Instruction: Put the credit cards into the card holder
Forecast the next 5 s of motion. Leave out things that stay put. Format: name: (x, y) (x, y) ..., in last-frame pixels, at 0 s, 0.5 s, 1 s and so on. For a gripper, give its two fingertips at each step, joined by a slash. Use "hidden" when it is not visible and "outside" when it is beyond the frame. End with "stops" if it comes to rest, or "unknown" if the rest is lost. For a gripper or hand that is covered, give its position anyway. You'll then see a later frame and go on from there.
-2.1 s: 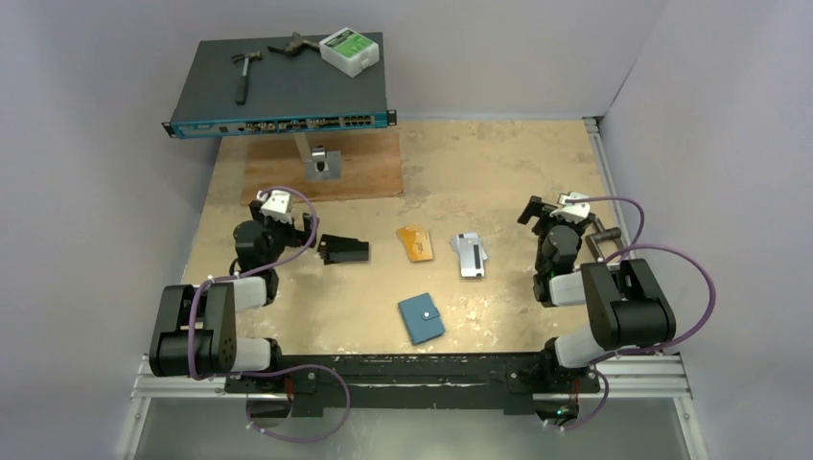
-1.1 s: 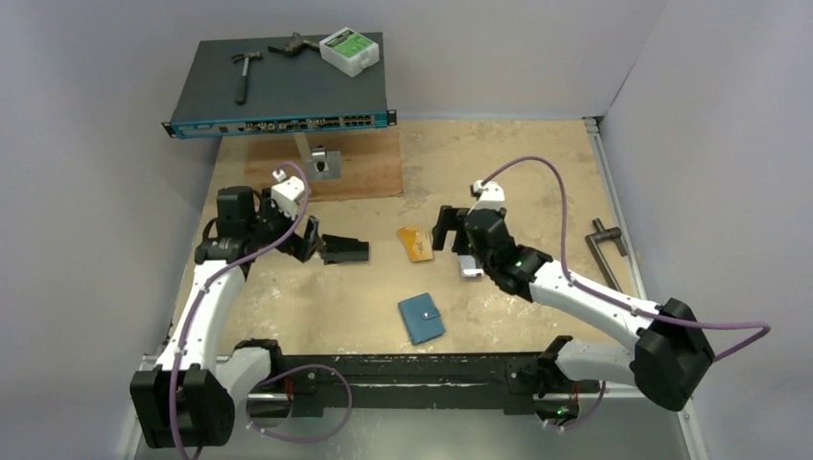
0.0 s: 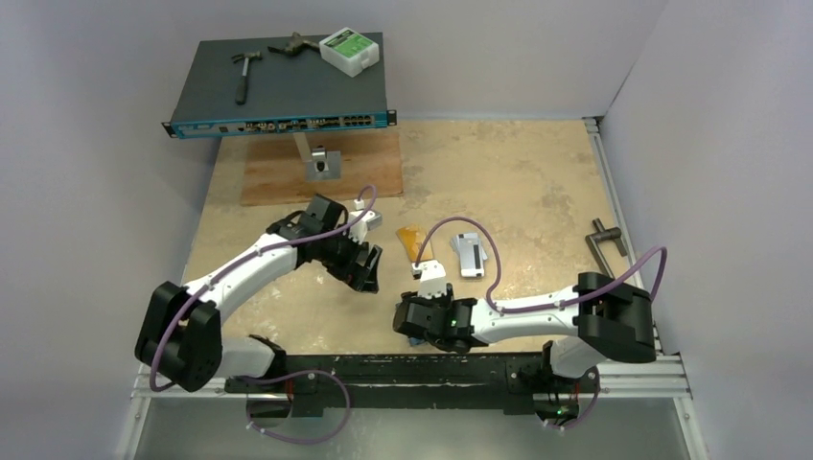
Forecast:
blue card holder: (422, 318) (417, 316) (411, 315) (408, 314) (407, 314) (405, 312) (405, 308) (407, 296) (405, 280) (401, 268) (391, 270)
robot's left gripper: (354, 274)/(378, 290) (380, 294)/(402, 306) (396, 291)/(415, 301) (396, 289)/(413, 297) (394, 291)/(403, 296) (399, 290)/(399, 291) (393, 282)/(401, 289) (385, 272)/(399, 279) (397, 271)/(400, 274) (397, 263)/(397, 264) (392, 255)/(393, 255)
robot's right gripper: (413, 317)/(437, 311) (423, 316)/(442, 314) (418, 314)/(430, 313) (421, 307)/(423, 307) (419, 315)/(436, 314) (411, 317)/(422, 316) (417, 310)/(418, 310) (419, 301)/(421, 301) (417, 285)/(419, 284) (413, 275)/(414, 275) (411, 257)/(428, 255)

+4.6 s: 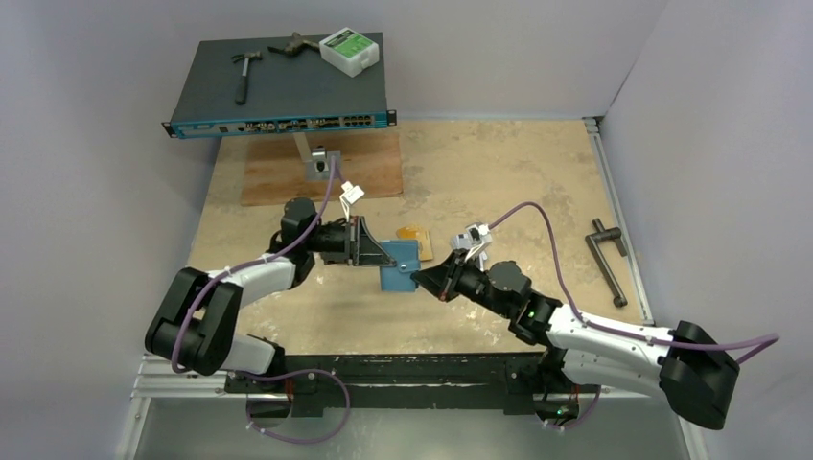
blue card holder: (400, 266) (388, 271) stops
robot's left gripper: (396, 262)/(396, 262) (386, 259)/(387, 259) (377, 270)/(379, 270) stops
robot's right gripper: (413, 274)/(414, 273) (403, 257)/(424, 255) (381, 279)/(403, 271) (379, 282)/(397, 275) (382, 275)/(395, 271) (386, 272)/(390, 271) (398, 265)/(400, 264) (400, 267)/(422, 263) (381, 277)/(404, 270) (383, 270)/(393, 267) (386, 268)/(388, 268)

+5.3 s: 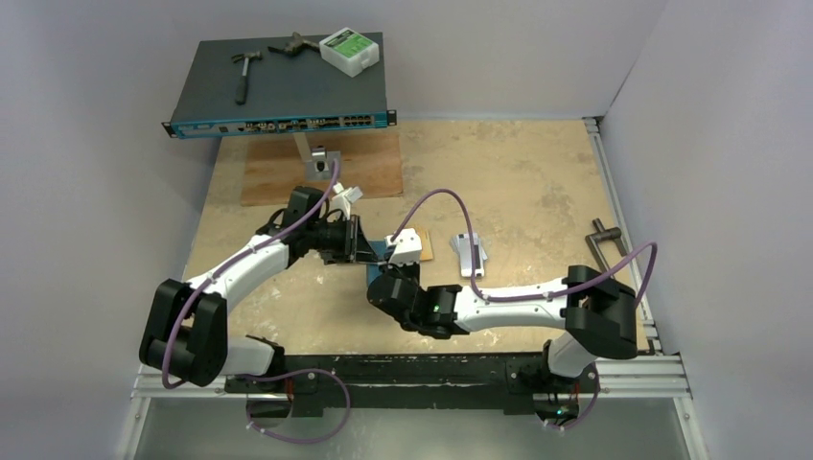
robot's right gripper: (392, 261)/(394, 260) (396, 260)/(398, 260) (427, 261)/(431, 261) (378, 277)/(414, 264) (382, 271)/(396, 265) (385, 265)/(387, 265) (385, 263)/(387, 263) (390, 258)/(392, 257) (405, 247)/(407, 246) (400, 255)/(410, 252) (378, 277)/(404, 259)

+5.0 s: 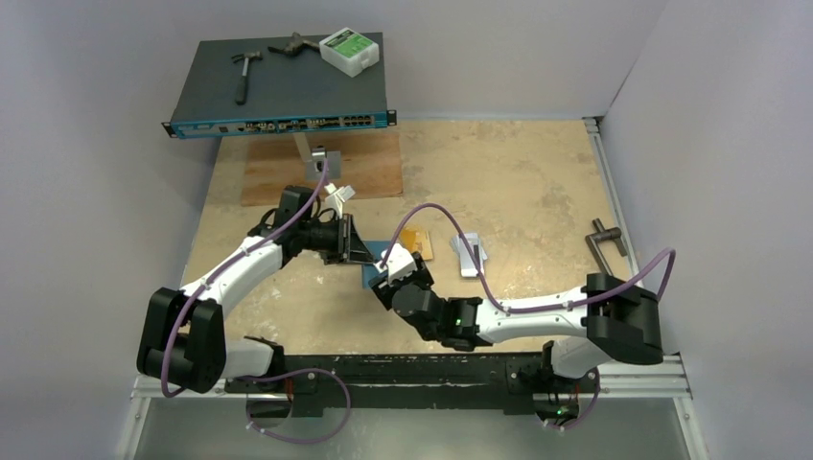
blue card holder: (379, 264) (377, 264) (376, 263) (377, 261) (378, 260) (382, 261) (391, 264) (397, 266) (397, 266) (398, 266) (402, 261)
robot's left gripper: (375, 261)/(377, 261) (374, 260)/(375, 260) (374, 260)/(375, 260) (375, 258)/(376, 257) (374, 252)/(376, 252) (374, 260)/(375, 259) (371, 267)/(377, 266) (368, 267)/(377, 267) (343, 248)/(350, 246) (328, 241)/(335, 238) (328, 242)/(333, 239)
robot's right gripper: (381, 277)/(404, 261) (378, 269)/(393, 258) (382, 263)/(392, 257) (386, 258)/(388, 257) (388, 250)/(390, 249) (416, 233)/(418, 233) (419, 263)/(425, 262) (394, 278)/(425, 271) (371, 279)/(406, 266) (383, 282)/(414, 268) (402, 273)/(410, 270)

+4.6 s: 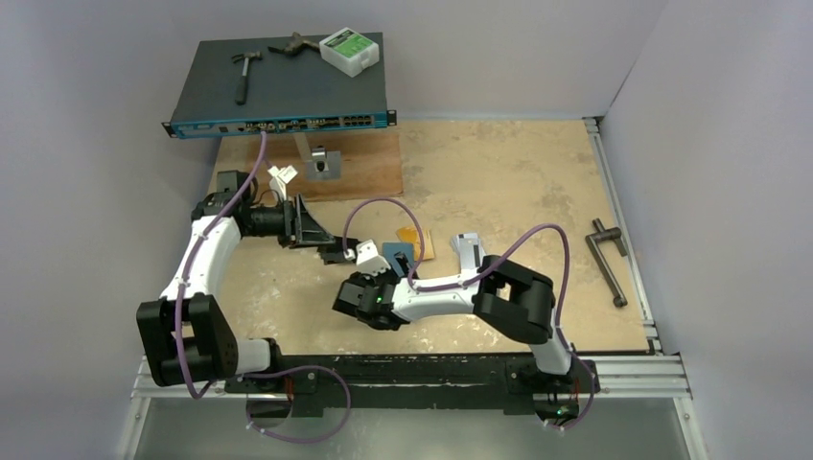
blue card holder: (398, 264) (402, 261) (408, 257) (406, 259) (402, 264) (393, 279) (387, 290) hidden hidden hidden (403, 281)
robot's right gripper: (385, 281)/(415, 267) (400, 271)/(410, 268) (391, 255)/(424, 245) (385, 261)/(419, 248) (386, 267)/(416, 256) (400, 280)/(409, 277) (398, 298)/(420, 291) (373, 313)/(406, 296) (378, 311)/(409, 294) (392, 295)/(407, 289) (383, 285)/(413, 276)

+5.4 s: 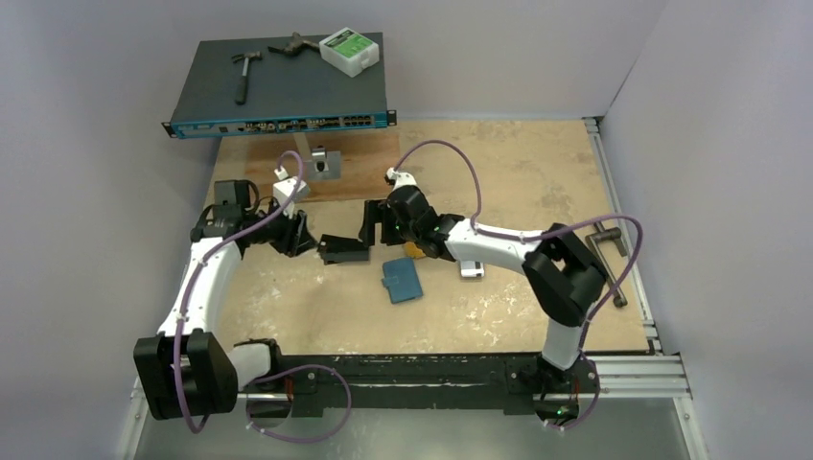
robot's left gripper: (309, 235)/(318, 243) (320, 220)/(327, 230) (333, 228)/(337, 241) (335, 231)/(336, 244) (336, 234)/(336, 247) (336, 234)/(335, 246) (326, 214)/(328, 234) (333, 232)/(335, 254) (337, 238)/(338, 258) (337, 248)/(336, 266) (338, 257)/(337, 264)
robot's right gripper: (361, 235)/(389, 231) (357, 244)/(382, 241) (354, 246)/(374, 246) (357, 249)/(368, 250) (363, 253)/(367, 253) (370, 258)/(372, 259) (369, 254)/(370, 254) (369, 249)/(371, 248) (354, 257)/(355, 256) (353, 259)/(354, 258) (352, 251)/(353, 250)

